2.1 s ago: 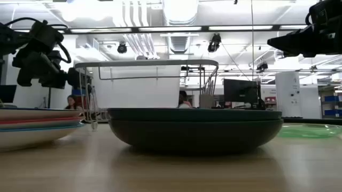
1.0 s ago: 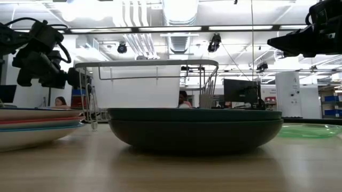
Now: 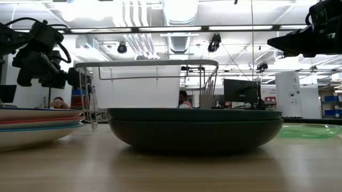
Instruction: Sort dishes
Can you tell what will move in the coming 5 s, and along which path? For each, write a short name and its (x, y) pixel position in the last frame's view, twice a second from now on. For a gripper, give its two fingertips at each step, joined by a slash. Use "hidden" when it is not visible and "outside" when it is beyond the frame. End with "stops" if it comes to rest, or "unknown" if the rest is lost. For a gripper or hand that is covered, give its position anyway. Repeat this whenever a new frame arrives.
robot's left gripper: (63, 88)/(63, 88) (64, 88)/(64, 88) (63, 88)/(63, 88) (63, 88)/(63, 88) (70, 86)/(70, 86) (85, 52)/(85, 52) outside outside outside outside outside
robot's right gripper: (270, 42)/(267, 43) (269, 42)/(268, 43) (270, 42)/(267, 43) (269, 42)/(268, 43) (270, 40)/(267, 41) (269, 39)/(267, 40) (269, 37)/(268, 38) outside/(267, 0) outside outside outside

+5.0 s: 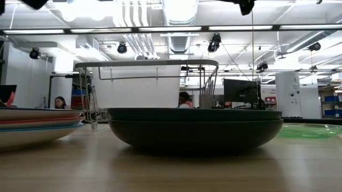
blue floral patterned plate: (24, 115) (24, 115) (25, 115) (26, 114) (27, 114) (28, 113) (34, 112) (37, 112) stops
red patterned plate: (26, 124) (26, 124) (26, 124) (26, 124) (27, 124) (27, 124) (31, 124) (33, 124) stops
white plate with turquoise rim: (26, 135) (26, 135) (26, 135) (26, 135) (26, 135) (26, 135) (28, 136) (30, 137) stops
robot's right gripper: outside outside outside (143, 25)/(144, 27) (113, 62)/(114, 63) (107, 80)/(114, 84) (100, 72)/(115, 84) (100, 89)/(119, 99) (93, 93)/(112, 101) (84, 106)/(103, 115) (85, 105)/(95, 110)

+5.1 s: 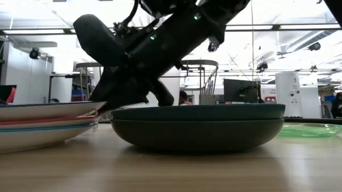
blue floral patterned plate: (37, 111) (39, 102) (43, 90) (48, 77) (52, 63) (56, 59) (60, 57) (59, 57) (53, 58) (48, 55) (44, 53)
robot's left gripper: outside outside outside outside outside outside (27, 10)/(17, 1) (19, 7)/(19, 7) (20, 4)/(20, 4) outside outside
robot's right gripper: (88, 103)/(94, 106) (90, 89)/(90, 90) (84, 76)/(84, 76) (89, 48)/(89, 48) (91, 13)/(92, 13) (89, 1)/(89, 1) outside outside outside/(92, 1) (91, 23)/(105, 28) (86, 20)/(97, 28)

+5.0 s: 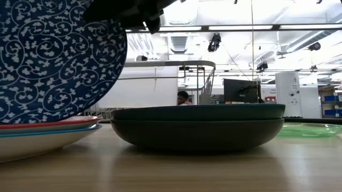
blue floral patterned plate: (44, 53) (45, 47) (53, 42) hidden hidden hidden hidden (302, 1) (304, 2) (305, 3) hidden
robot's right gripper: (86, 20)/(97, 28) (90, 26)/(93, 28) (101, 16)/(101, 16) outside outside outside outside outside outside outside outside

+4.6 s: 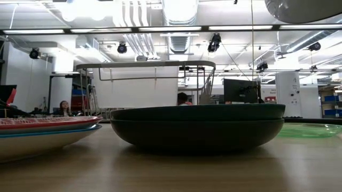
blue floral patterned plate: (306, 3) hidden hidden hidden hidden hidden (163, 1) (168, 18) (163, 51) (160, 63) (160, 70)
robot's right gripper: outside outside outside outside outside outside outside (185, 19)/(185, 19) (176, 50)/(177, 50) (173, 59)/(173, 59) (173, 65)/(173, 65)

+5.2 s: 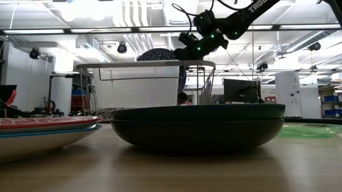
blue floral patterned plate: (159, 75) (160, 78) (162, 83) (164, 87) (165, 91) (164, 93) (162, 95) stops
robot's right gripper: (172, 68)/(173, 68) (173, 71)/(173, 71) (175, 74)/(175, 74) (176, 78)/(177, 78) (177, 79)/(177, 79) (177, 79)/(179, 78) (176, 75)/(179, 75) (179, 70)/(183, 70) (186, 49)/(188, 50) (197, 18)/(197, 20) (199, 0)/(198, 3)

